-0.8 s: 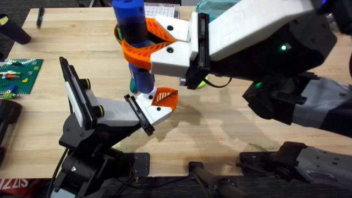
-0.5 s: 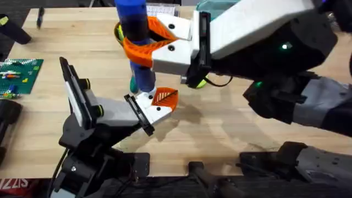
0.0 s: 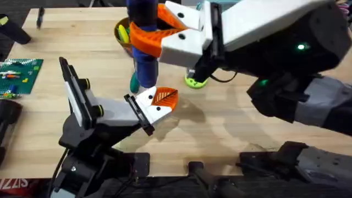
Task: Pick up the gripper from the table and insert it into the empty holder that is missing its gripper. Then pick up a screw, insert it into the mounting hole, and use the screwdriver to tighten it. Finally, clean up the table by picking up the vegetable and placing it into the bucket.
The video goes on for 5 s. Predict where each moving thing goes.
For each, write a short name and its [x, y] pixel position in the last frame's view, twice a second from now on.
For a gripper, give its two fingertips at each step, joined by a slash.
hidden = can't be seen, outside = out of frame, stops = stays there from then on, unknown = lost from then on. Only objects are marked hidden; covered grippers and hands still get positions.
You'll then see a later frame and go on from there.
blue electric screwdriver: [144, 35] [145, 36] [146, 38] [147, 39] [147, 39] [146, 40] [144, 41] [144, 42] [144, 43] [144, 44] [144, 37]
right gripper: [131, 27]/[141, 8] [132, 28]/[142, 10] [132, 29]/[142, 12] [133, 29]/[143, 13] [133, 28]/[143, 12] [132, 29]/[142, 13] [130, 31]/[140, 15] [130, 32]/[140, 16] [130, 33]/[140, 17] [130, 34]/[140, 18] [130, 28]/[141, 11]

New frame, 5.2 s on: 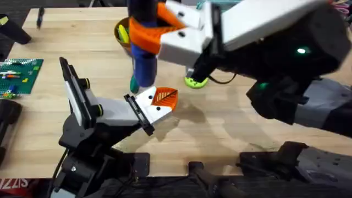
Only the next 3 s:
blue electric screwdriver: [144, 33] [144, 29] [144, 36] [144, 41] [144, 44] [144, 37] [144, 27]
right gripper: [130, 23]/[141, 6] [130, 17]/[142, 1] [130, 25]/[141, 8] [130, 32]/[140, 15] [131, 34]/[140, 18] [131, 26]/[141, 11] [130, 14]/[142, 0]

